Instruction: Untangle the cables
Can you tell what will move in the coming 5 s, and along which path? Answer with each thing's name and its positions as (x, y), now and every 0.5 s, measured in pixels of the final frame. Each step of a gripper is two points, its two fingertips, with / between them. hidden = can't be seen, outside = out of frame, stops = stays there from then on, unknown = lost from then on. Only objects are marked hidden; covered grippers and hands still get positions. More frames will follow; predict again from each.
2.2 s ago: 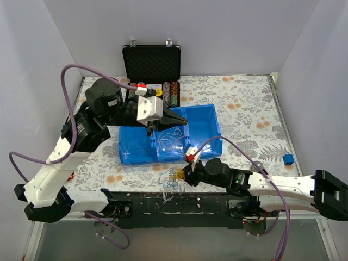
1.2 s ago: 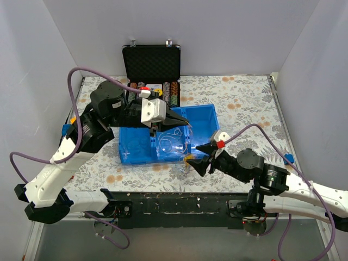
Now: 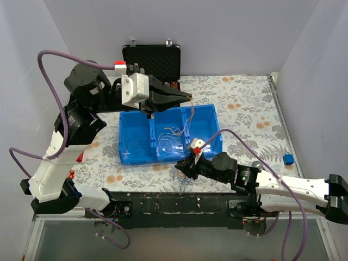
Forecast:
orange cable: (183, 123) (192, 116) (200, 111) (201, 108) (207, 119) (201, 122) (202, 128) stops
robot's left gripper: (192, 95)/(192, 98) (170, 52)/(171, 55) (191, 77)/(192, 79) (208, 80)/(208, 82) (206, 98)/(206, 99) (204, 98)/(206, 103) (201, 106)/(203, 111) (193, 104)/(201, 122) (182, 126)/(185, 149) (176, 169)/(176, 177) (175, 171)/(175, 177)
robot's right gripper: (175, 165)/(177, 162) (182, 181)/(184, 178) (182, 175)/(188, 164) (195, 164)/(203, 156) (208, 157)/(217, 151) (210, 155)/(220, 149) (209, 154)/(219, 148) (207, 154)/(218, 148) (198, 167)/(207, 160) (195, 169)/(204, 162) (195, 169)/(203, 162)

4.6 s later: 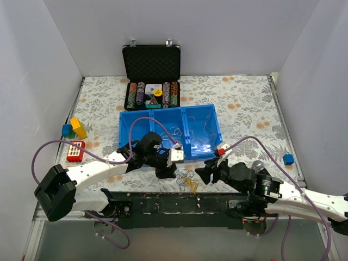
blue cable: (183, 177) (183, 177) (184, 178) (184, 178) (184, 178) (184, 177) (185, 166) (187, 158) (190, 144) (191, 119) (169, 119)
white cable: (185, 176) (186, 176) (186, 177) (186, 177) (186, 177) (186, 177) (186, 169) (184, 168) (181, 173) stops
yellow cable: (191, 184) (191, 184) (191, 184) (191, 184) (191, 184) (191, 184) (191, 176) (187, 172) (182, 176) (179, 179) (179, 179)
orange cable: (190, 183) (190, 183) (190, 183) (190, 183) (190, 183) (190, 183) (191, 175) (187, 172) (182, 176) (179, 179) (179, 179)
robot's left gripper: (176, 170)/(176, 177) (175, 171)/(175, 177) (177, 170)/(177, 177) (176, 174)/(175, 181) (179, 166)/(179, 171) (180, 170)/(180, 171) (192, 146)/(192, 147) (188, 147)/(188, 149) (192, 132)/(192, 134) (186, 88)/(187, 91) (161, 90)/(162, 91)
robot's right gripper: (195, 169)/(204, 162) (194, 169)/(203, 162) (194, 169)/(202, 162) (193, 169)/(201, 162) (193, 169)/(201, 161) (193, 169)/(201, 161) (188, 162)/(197, 152) (186, 153)/(197, 143) (175, 159)/(182, 150) (182, 176)/(188, 168) (185, 175)/(191, 167)

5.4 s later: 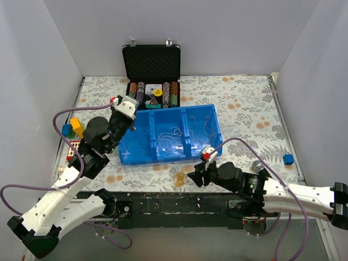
blue cable: (135, 139) (133, 145) stops
white cable: (179, 174) (179, 174) (179, 174) (179, 174) (179, 174) (178, 175) (180, 175) (181, 175) (182, 175) (184, 173) (187, 164)
yellow cable: (179, 179) (179, 179) (179, 179) (179, 179) (179, 179) (179, 181) (182, 182) (185, 183) (186, 184) (186, 184) (187, 177)
orange cable: (179, 179) (179, 179) (179, 179) (179, 179) (179, 179) (179, 181) (182, 182) (185, 183) (186, 184) (186, 184) (187, 177)
robot's left gripper: (136, 102)/(138, 103) (145, 117)/(152, 123) (172, 159)/(173, 170) (172, 164)/(172, 171) (168, 166)/(168, 172) (163, 167)/(164, 172) (168, 166)/(169, 172) (174, 166)/(175, 173) (175, 169)/(176, 174) (181, 167)/(181, 168) (190, 150)/(190, 151)
robot's right gripper: (187, 174)/(194, 166) (188, 174)/(195, 166) (190, 172)/(197, 165) (185, 176)/(196, 166) (180, 173)/(190, 163) (173, 174)/(182, 165) (187, 179)/(193, 173) (192, 180)/(197, 175) (192, 180)/(197, 175) (192, 178)/(197, 173) (191, 164)/(204, 154)

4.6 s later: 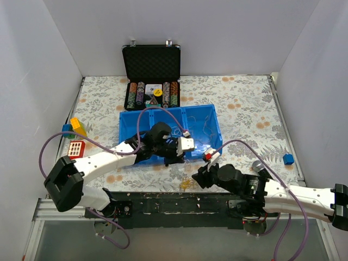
white cable: (185, 172) (188, 161) (193, 148) (202, 140) (192, 133) (174, 126) (181, 122) (181, 122) (180, 123) (175, 127) (172, 133)
yellow cable: (186, 184) (187, 175) (189, 181) (186, 190) (183, 192) stops
orange cable: (186, 184) (187, 175) (189, 181) (186, 190) (183, 192) stops
robot's left gripper: (184, 161)/(184, 162) (189, 150)/(189, 152) (193, 135)/(193, 136) (195, 94)/(196, 96) (187, 84)/(188, 86) (176, 96)/(178, 97) (167, 111)/(168, 112) (175, 72)/(176, 73) (172, 104)/(173, 104) (163, 113)/(164, 114) (162, 120)/(163, 121)
robot's right gripper: (192, 176)/(198, 170) (190, 160)/(203, 149) (178, 157)/(185, 150) (181, 176)/(187, 168) (183, 176)/(192, 165) (188, 173)/(197, 164) (191, 172)/(200, 164) (191, 173)/(201, 165) stops

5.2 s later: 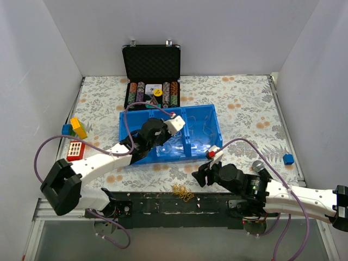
yellow cable: (183, 192) (183, 192) (183, 192) (183, 192) (185, 190) (187, 176) (188, 171) (187, 171) (186, 172) (185, 172) (184, 174)
orange cable: (183, 192) (183, 192) (183, 192) (183, 192) (185, 190) (187, 176) (188, 171) (187, 171) (186, 172) (185, 172) (184, 174)
robot's left gripper: (167, 129)/(168, 130) (163, 120)/(175, 136) (173, 140)/(175, 162) (177, 174)/(173, 187) (179, 182)/(177, 189) (184, 168)/(184, 170) (184, 166)/(184, 168) (183, 169)/(183, 171) (183, 168)/(183, 171) (182, 162)/(180, 178) (185, 161)/(183, 175)
robot's right gripper: (192, 173)/(201, 166) (192, 172)/(201, 164) (193, 173)/(202, 166) (194, 172)/(203, 166) (195, 171)/(203, 165) (196, 170)/(203, 164) (192, 174)/(202, 165) (189, 170)/(196, 162) (188, 168)/(190, 165) (189, 167)/(189, 167) (185, 170)/(185, 170)

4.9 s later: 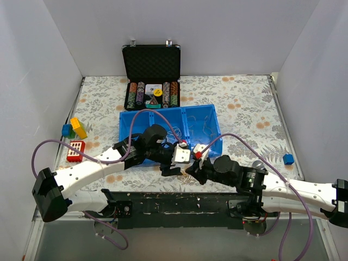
yellow cable: (184, 174) (183, 174) (182, 171) (186, 163) (194, 156) (197, 154) (196, 158) (201, 153) (194, 161) (184, 164) (185, 164)
orange cable: (184, 174) (183, 174) (182, 171) (186, 163) (194, 155) (199, 148) (201, 141) (202, 128) (200, 130) (197, 134) (196, 133)
robot's left gripper: (185, 159)/(183, 175) (185, 163)/(184, 172) (185, 166)/(185, 168) (189, 154)/(189, 155) (194, 149)/(195, 151) (201, 145)/(201, 147) (202, 123)/(202, 124) (202, 104)/(202, 105) (197, 115)/(197, 117) (197, 117)/(197, 119) (197, 114)/(198, 116)
robot's right gripper: (186, 170)/(186, 170) (184, 169)/(184, 169) (185, 168)/(185, 168) (197, 158)/(205, 149) (190, 156)/(199, 148) (190, 148)/(192, 146) (196, 164)/(196, 164) (193, 175)/(199, 170) (194, 159)/(205, 149) (183, 157)/(194, 144) (179, 152)/(188, 142)

